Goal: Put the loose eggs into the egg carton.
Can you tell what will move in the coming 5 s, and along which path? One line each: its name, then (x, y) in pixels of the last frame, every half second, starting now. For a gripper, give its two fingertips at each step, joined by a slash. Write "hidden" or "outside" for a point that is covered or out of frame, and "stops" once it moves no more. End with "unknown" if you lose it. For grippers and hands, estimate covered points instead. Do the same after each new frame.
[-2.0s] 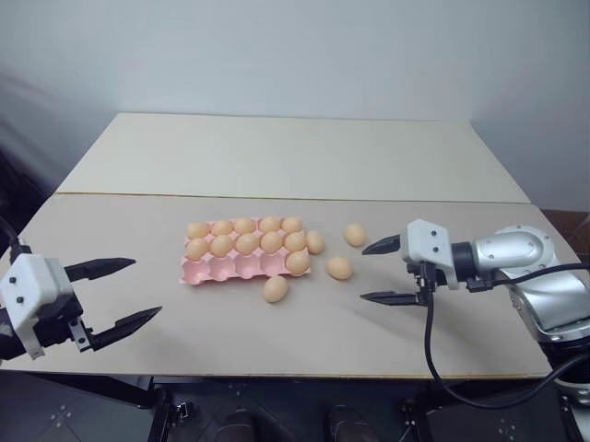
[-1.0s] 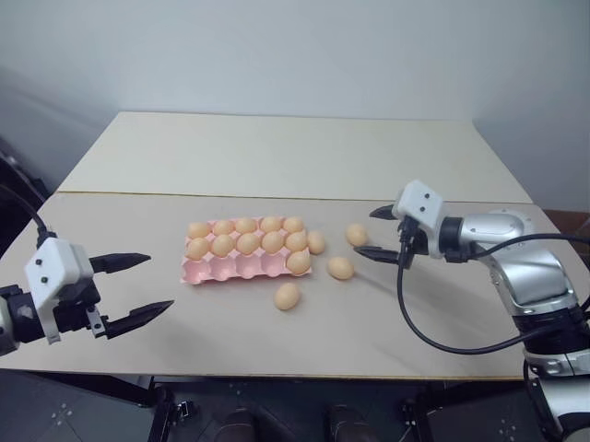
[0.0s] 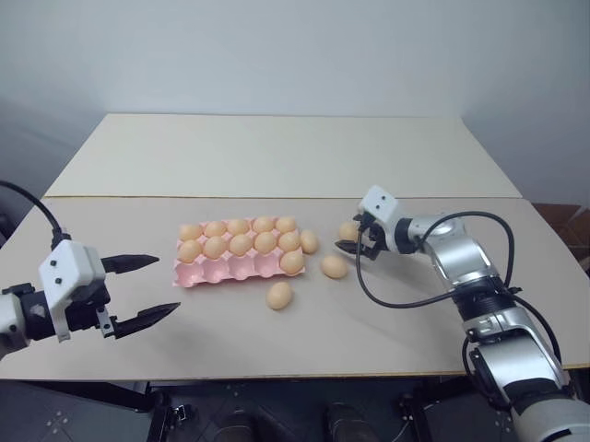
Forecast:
brown egg: (349, 233) (349, 233) (341, 210) (259, 227) (258, 250) (265, 262) stops
left gripper: (159, 259)/(181, 303) (159, 267)/(181, 310) (147, 274)/(169, 320) (145, 276)/(167, 323) (147, 275)/(172, 321) (149, 272)/(173, 319) (166, 265)/(186, 310) (174, 270)/(187, 317) (172, 277)/(183, 325) stops
right gripper: (353, 218)/(334, 243) (351, 225)/(336, 241) (345, 202)/(327, 218) (263, 216)/(246, 238) (260, 239)/(247, 262) (262, 227)/(247, 266) (329, 246)/(320, 289) (357, 253)/(348, 295) (303, 262)/(295, 305) (279, 274)/(275, 318) (274, 288)/(272, 318)

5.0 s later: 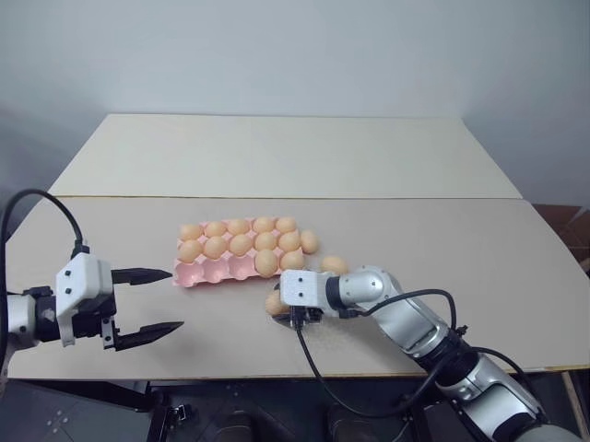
brown egg: (277, 303) (258, 278) (224, 250) (237, 266) stops
brown egg: (334, 267) hidden hidden hidden hidden (334, 267) (334, 267) (334, 267) (335, 267) (336, 266) (316, 257)
left gripper: (172, 274)/(184, 322) (158, 287)/(171, 331) (140, 293)/(155, 340) (147, 285)/(163, 331) (161, 277)/(176, 322) (180, 267)/(193, 314) (187, 262)/(199, 309) (191, 264)/(204, 311) (196, 268)/(208, 314) (194, 271)/(207, 316) (182, 273)/(197, 318)
right gripper: (274, 288)/(272, 318) (255, 263)/(253, 291) (223, 236)/(221, 264) (228, 230)/(227, 273) (263, 229)/(254, 273) (368, 247)/(352, 287) (380, 258)/(363, 297) (379, 248)/(361, 284) (357, 245)/(339, 276) (339, 251)/(323, 275) (319, 248)/(304, 265)

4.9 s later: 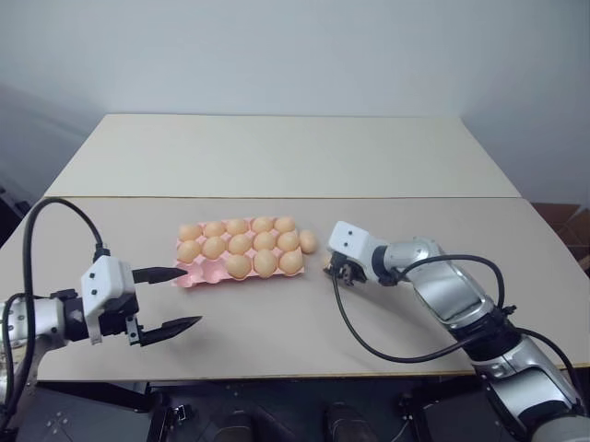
brown egg: (335, 261) (242, 241) (200, 253) (203, 266) (211, 269) (213, 269) (212, 270) (212, 270) (209, 270) stops
brown egg: (308, 241) hidden (303, 241) (303, 241) (308, 241) (309, 241) (309, 241) (309, 241) (306, 233) (304, 219) (303, 205)
left gripper: (188, 272)/(203, 317) (156, 280)/(173, 323) (160, 288)/(179, 332) (163, 289)/(182, 332) (169, 283)/(187, 326) (173, 275)/(190, 317) (175, 271)/(192, 313) (177, 274)/(193, 316) (172, 277)/(188, 319) (161, 281)/(178, 323) (151, 286)/(168, 327)
right gripper: (337, 252)/(323, 270) (246, 229)/(230, 248) (204, 240)/(189, 261) (199, 246)/(184, 273) (261, 243)/(251, 275) (334, 249)/(326, 281) (353, 242)/(345, 275) (326, 222)/(322, 258) (314, 213)/(309, 247) (309, 203)/(302, 232) (303, 193)/(295, 218)

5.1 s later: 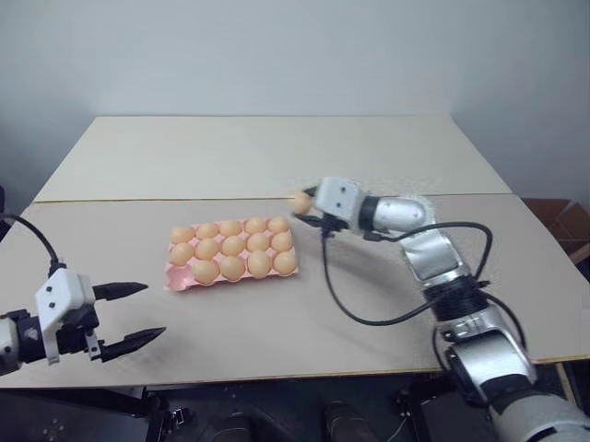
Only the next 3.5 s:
brown egg: (302, 203) (234, 241) (190, 266) (181, 272) (181, 276) (188, 273) stops
left gripper: (148, 286)/(166, 328) (148, 296)/(166, 338) (144, 306)/(164, 348) (142, 309)/(163, 351) (144, 302)/(165, 345) (152, 293)/(172, 336) (156, 276)/(174, 321) (152, 271)/(170, 316)
right gripper: (302, 192)/(293, 215) (236, 231)/(225, 255) (194, 254)/(183, 279) (183, 256)/(175, 284) (190, 246)/(182, 280) (230, 239)/(226, 276) (349, 256)/(346, 290) (383, 257)/(376, 291)

